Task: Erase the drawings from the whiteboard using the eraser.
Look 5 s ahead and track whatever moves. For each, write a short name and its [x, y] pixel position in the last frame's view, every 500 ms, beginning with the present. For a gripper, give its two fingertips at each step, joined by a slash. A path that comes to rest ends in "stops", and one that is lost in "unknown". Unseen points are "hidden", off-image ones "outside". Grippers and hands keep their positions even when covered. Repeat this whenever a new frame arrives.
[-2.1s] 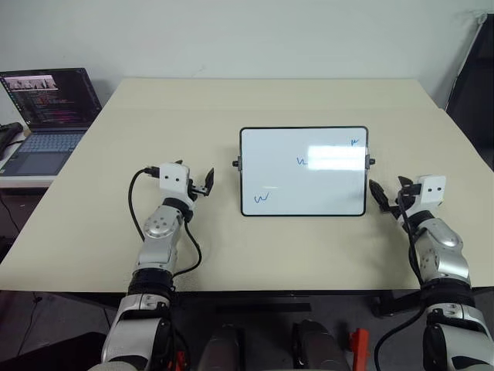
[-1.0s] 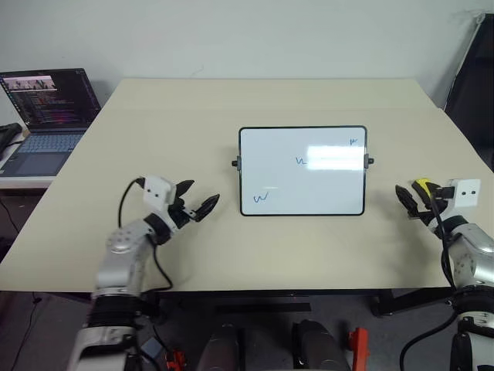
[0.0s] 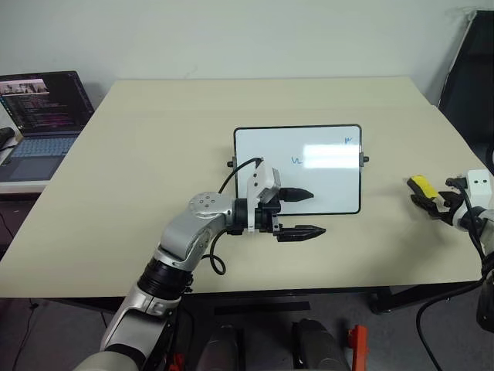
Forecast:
yellow and black eraser: [424, 189] [424, 189] [413, 189] [413, 189] [413, 188] [412, 188] [414, 189] [415, 189] [413, 188] [369, 167] [303, 147]
left gripper: [313, 196]/[326, 230] [312, 201]/[324, 236] [309, 200]/[322, 235] [310, 200]/[323, 234] [309, 200]/[324, 233] [307, 199]/[321, 232] [305, 198]/[320, 231] [305, 198]/[320, 231] [304, 199]/[319, 231] [265, 195]/[280, 226] [212, 191]/[227, 222]
right gripper: [411, 196]/[438, 192] [408, 191]/[435, 187] [420, 189]/[426, 187] [416, 185]/[428, 183] [413, 185]/[438, 184] [410, 187]/[434, 185] [409, 182]/[432, 182] [401, 186]/[423, 187] [402, 189]/[417, 187] [359, 170]/[373, 166] [292, 151]/[308, 143]

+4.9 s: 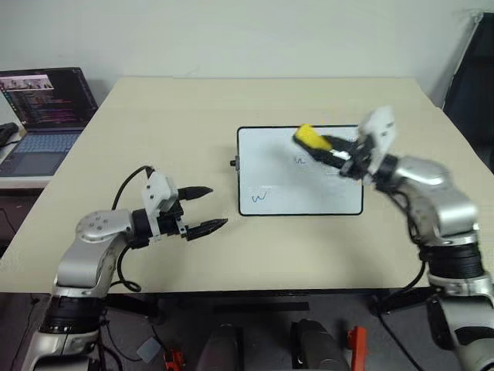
yellow and black eraser: [312, 140] [269, 175] [262, 188] [257, 207] [324, 165] [381, 184] [384, 167] [313, 146] [315, 145] [316, 147] [324, 153]
left gripper: [213, 190]/[228, 220] [205, 196]/[222, 226] [209, 197]/[226, 227] [210, 194]/[227, 224] [212, 177]/[229, 208] [204, 165]/[220, 197] [208, 162]/[224, 195] [215, 162]/[230, 195] [214, 162]/[230, 195] [214, 162]/[230, 194] [218, 163]/[233, 196]
right gripper: [300, 145]/[317, 137] [259, 179]/[271, 169] [254, 192]/[264, 182] [249, 212]/[259, 200] [309, 171]/[328, 160] [367, 190]/[384, 178] [369, 174]/[388, 162] [302, 151]/[317, 143] [305, 150]/[319, 142] [305, 151]/[319, 143] [314, 158]/[328, 150]

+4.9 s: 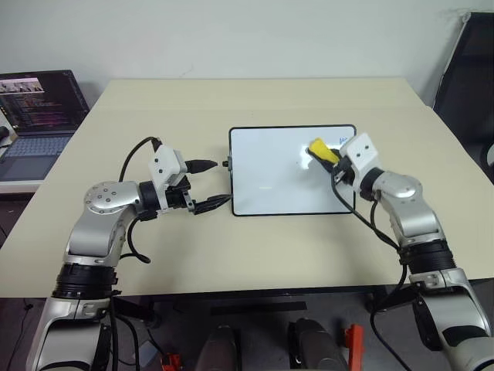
yellow and black eraser: [323, 152] [332, 158] [341, 164] [370, 159] [394, 144] [368, 139] [358, 136] [333, 153] [351, 142] [428, 175] [432, 190]
left gripper: [218, 164]/[232, 196] [219, 160]/[234, 193] [220, 155]/[236, 190] [220, 153]/[235, 189] [218, 152]/[233, 188] [221, 153]/[236, 188] [222, 154]/[237, 189] [222, 154]/[237, 189] [226, 153]/[240, 188] [273, 167]/[285, 205] [291, 175]/[303, 212]
right gripper: [313, 156]/[326, 149] [320, 163]/[336, 154] [328, 170]/[345, 160] [356, 165]/[374, 154] [380, 150]/[399, 140] [359, 143]/[374, 137] [349, 140]/[364, 136] [324, 157]/[338, 151] [341, 148]/[356, 141] [420, 179]/[434, 175] [425, 193]/[438, 190]

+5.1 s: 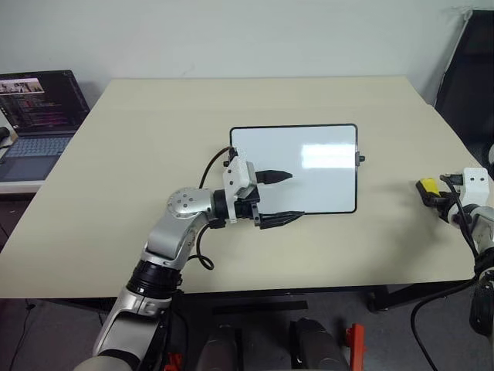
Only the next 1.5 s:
left gripper: [293, 175]/[305, 213] [232, 158]/[254, 185] [168, 150]/[200, 161] [177, 162]/[208, 169]
right gripper: [422, 194]/[435, 191] [401, 184]/[428, 183] [377, 177]/[407, 177] [369, 184]/[400, 185]

